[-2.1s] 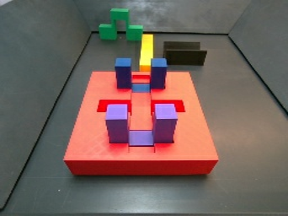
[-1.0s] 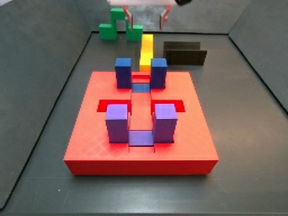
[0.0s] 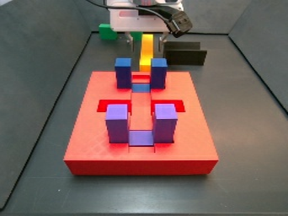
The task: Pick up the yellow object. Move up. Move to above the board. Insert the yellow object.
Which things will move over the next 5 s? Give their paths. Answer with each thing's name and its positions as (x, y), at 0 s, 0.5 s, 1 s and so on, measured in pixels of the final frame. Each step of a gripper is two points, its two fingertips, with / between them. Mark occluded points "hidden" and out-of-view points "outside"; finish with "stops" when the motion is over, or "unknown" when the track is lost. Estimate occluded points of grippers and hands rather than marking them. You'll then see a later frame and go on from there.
yellow bar: (147, 53) (147, 53) (147, 53) (145, 53) (143, 53) (142, 53) (142, 47) (142, 38) hidden hidden hidden
gripper: (159, 51)/(134, 51) (157, 55)/(132, 55) (155, 56)/(130, 56) (148, 56)/(137, 56) (149, 55)/(138, 55) (147, 56)/(136, 56) (149, 53)/(137, 53) (150, 25)/(137, 25) outside outside outside

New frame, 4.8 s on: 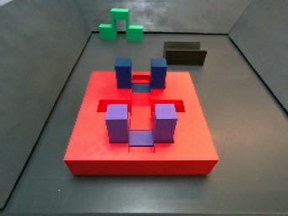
yellow bar: hidden hidden hidden (139, 12) (143, 38) (146, 63) (149, 74) (149, 76) (145, 77) (141, 81) (142, 83)
gripper: outside outside outside (150, 10)/(125, 9) (148, 52)/(124, 52) (153, 65)/(131, 65) (157, 72)/(136, 71) (156, 73)/(136, 73) (153, 73)/(132, 73) (150, 76)/(129, 75) (149, 78)/(128, 78)

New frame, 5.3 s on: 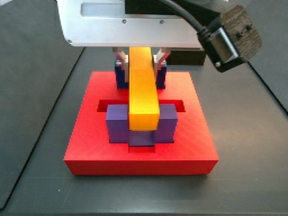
yellow bar: (143, 85) (145, 85) (145, 86) (145, 89) (144, 93) (144, 97) (144, 103) (143, 108) stops
gripper: (151, 78)/(129, 78) (154, 78)/(133, 78) (153, 81)/(132, 81) (152, 84)/(131, 85) (151, 88)/(131, 88) (151, 92)/(131, 93) (151, 98)/(131, 98) (150, 103)/(131, 102) stops

